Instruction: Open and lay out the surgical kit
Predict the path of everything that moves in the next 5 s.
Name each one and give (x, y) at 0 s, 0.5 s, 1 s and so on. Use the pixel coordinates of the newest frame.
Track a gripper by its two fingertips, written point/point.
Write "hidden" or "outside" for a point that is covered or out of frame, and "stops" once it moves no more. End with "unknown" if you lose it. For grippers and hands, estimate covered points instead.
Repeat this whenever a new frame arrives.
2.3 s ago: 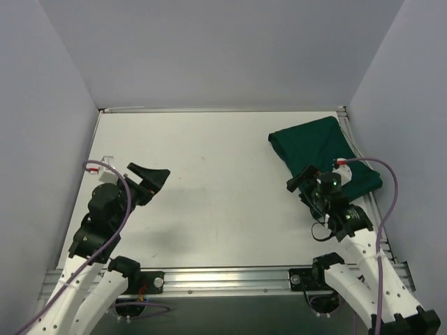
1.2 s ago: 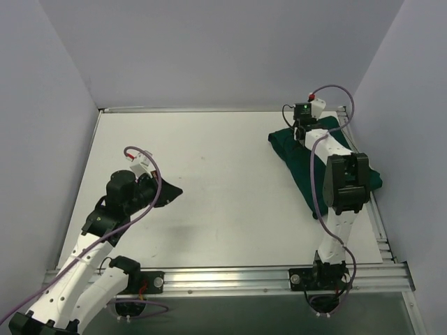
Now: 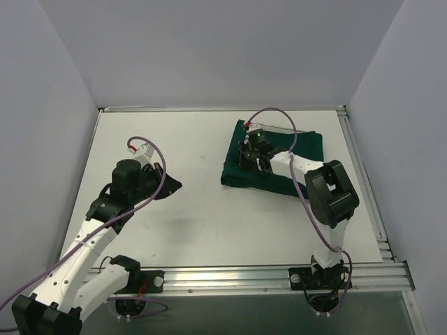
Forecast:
dark green surgical drape: (273, 160) (273, 161) (273, 161) (267, 161) (234, 161) stops
wire mesh instrument tray: (275, 154) (272, 154) (272, 154) (266, 154) (234, 154) stops
left gripper: (182, 184)/(181, 186) (189, 182)/(188, 185) (196, 176)/(194, 179) (190, 176)/(189, 179) (187, 175)/(186, 178) (199, 174)/(197, 177) (213, 178)/(211, 180) (226, 179)/(223, 182) (244, 171)/(241, 176) (262, 166)/(260, 169) (240, 153)/(239, 156)
right gripper: (240, 165)/(246, 167) (281, 147)/(293, 152) (318, 151)/(323, 155) (311, 152)/(315, 156) (281, 155)/(284, 160) (269, 163)/(279, 169) (264, 176)/(276, 181) (262, 180)/(271, 184) (258, 170)/(264, 173) (264, 163)/(268, 166) (266, 152)/(276, 160)

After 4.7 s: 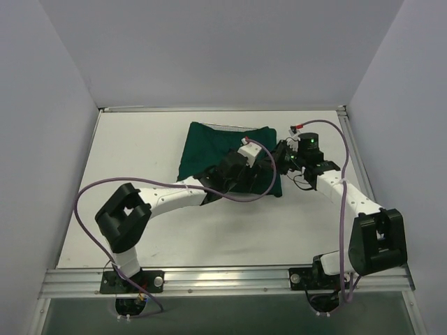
dark green surgical drape: (230, 161) (230, 161) (191, 156) (192, 157) (192, 158) (192, 158) (192, 158) (226, 160) (238, 162) (241, 162) (242, 162)
left gripper: (267, 165)/(265, 167) (228, 148)/(227, 151) (115, 144)/(113, 147) (120, 156)/(118, 159) (127, 159)/(125, 162) (131, 159)/(128, 163) (134, 156)/(132, 159) (141, 158)/(139, 161) (141, 160)/(138, 162) (150, 155)/(148, 157) (153, 163)/(150, 166)
right gripper: (267, 161)/(270, 164) (265, 148)/(279, 158) (236, 158)/(253, 160) (189, 179)/(200, 181) (171, 185)/(179, 187) (151, 178)/(156, 182) (185, 148)/(189, 151) (325, 145)/(329, 147) (309, 142)/(312, 145) (293, 150)/(297, 154) (287, 157)/(293, 160)

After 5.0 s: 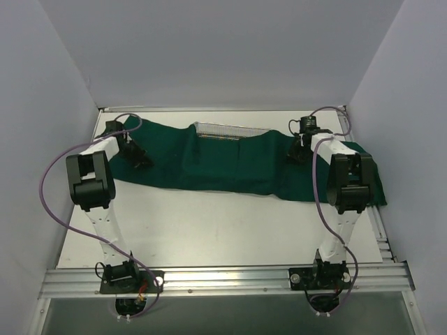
dark green surgical drape: (242, 162) (240, 161) (236, 160) (236, 160) (236, 160) (236, 160) (236, 160) (236, 160) (235, 158) (234, 174) (236, 182)
left gripper: (153, 163)/(150, 165) (143, 170)/(140, 172) (136, 172)/(133, 174) (134, 163)/(124, 169) (144, 155)/(129, 164) (152, 156)/(136, 164) (152, 156)/(136, 165) (153, 155)/(136, 165) (144, 150)/(127, 161) (134, 151)/(117, 163) (133, 159)/(118, 167)
right gripper: (287, 157)/(293, 161) (282, 155)/(288, 158) (277, 153)/(284, 155) (282, 129)/(294, 135) (272, 121)/(287, 129) (271, 119)/(287, 133) (267, 123)/(280, 136) (271, 128)/(275, 132) (275, 120)/(279, 123) (294, 196)/(298, 199) (290, 167)/(297, 171)

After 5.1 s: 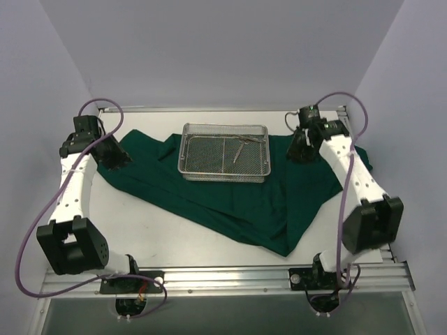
dark green surgical drape: (237, 183) (237, 183) (237, 183) (235, 183) (223, 183) (223, 183) (223, 183) (225, 182) (227, 181) (228, 180) (229, 177)
wire mesh instrument tray: (224, 152) (224, 152) (224, 152) (222, 152) (203, 155) (203, 155) (203, 155) (206, 154) (210, 154) (211, 153) (215, 151)
left gripper: (133, 161)/(119, 168) (149, 154)/(137, 157) (161, 160)/(149, 163) (157, 163)/(144, 166) (134, 167)/(122, 170) (149, 153)/(136, 156) (148, 150)/(137, 155) (142, 144)/(132, 148) (134, 144)/(127, 146) (133, 149)/(126, 151) (132, 147)/(125, 149)
right gripper: (288, 156)/(296, 161) (302, 138)/(309, 140) (279, 148)/(287, 150) (285, 166)/(292, 168) (301, 179)/(307, 181) (298, 146)/(306, 148) (295, 142)/(301, 144) (307, 136)/(311, 139) (306, 139)/(310, 140) (294, 144)/(299, 146) (302, 141)/(306, 142)

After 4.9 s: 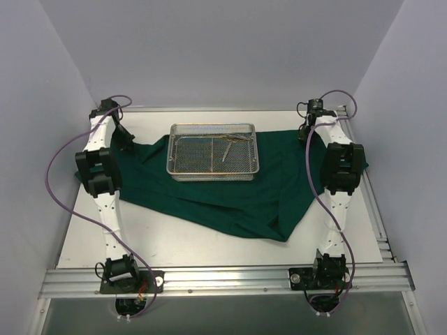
dark green surgical drape: (228, 178) (233, 174) (233, 174) (233, 174) (233, 174) (233, 174) (233, 175) (235, 176) (237, 178) stops
left gripper: (134, 149)/(127, 151) (126, 141)/(119, 144) (140, 118)/(130, 125) (153, 154)/(140, 160) (153, 151)/(139, 158) (154, 149)/(139, 157) (155, 151)/(139, 158) (143, 155)/(128, 163) (137, 161)/(123, 168) (138, 166)/(125, 173) (138, 172)/(126, 177)
right gripper: (300, 142)/(305, 143) (305, 138)/(309, 139) (302, 131)/(311, 135) (280, 139)/(293, 140) (281, 142)/(291, 143) (282, 146)/(288, 148) (289, 151)/(293, 153) (336, 178)/(339, 180) (347, 186)/(353, 190) (324, 175)/(335, 181) (301, 164)/(317, 172)

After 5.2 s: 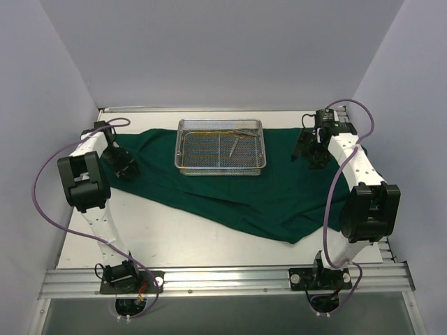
dark green surgical drape: (239, 179) (239, 179) (239, 179) (239, 179) (237, 180) (234, 182) (231, 184) (231, 184) (231, 184) (231, 180) (230, 173)
left gripper: (138, 174)/(127, 179) (135, 175)/(126, 178) (132, 175)/(126, 177) (128, 174)/(124, 175) (117, 178)/(115, 180) (103, 192)/(98, 196) (115, 181)/(106, 189) (132, 152)/(123, 155) (133, 147)/(126, 149) (131, 150)/(124, 152) (126, 144)/(119, 147)
right gripper: (292, 160)/(310, 168) (292, 161)/(310, 169) (292, 162)/(310, 170) (291, 163)/(309, 170) (288, 164)/(305, 171) (281, 167)/(298, 173) (280, 166)/(297, 170) (299, 148)/(310, 151) (316, 138)/(322, 141) (313, 135)/(318, 137) (311, 125)/(316, 128)

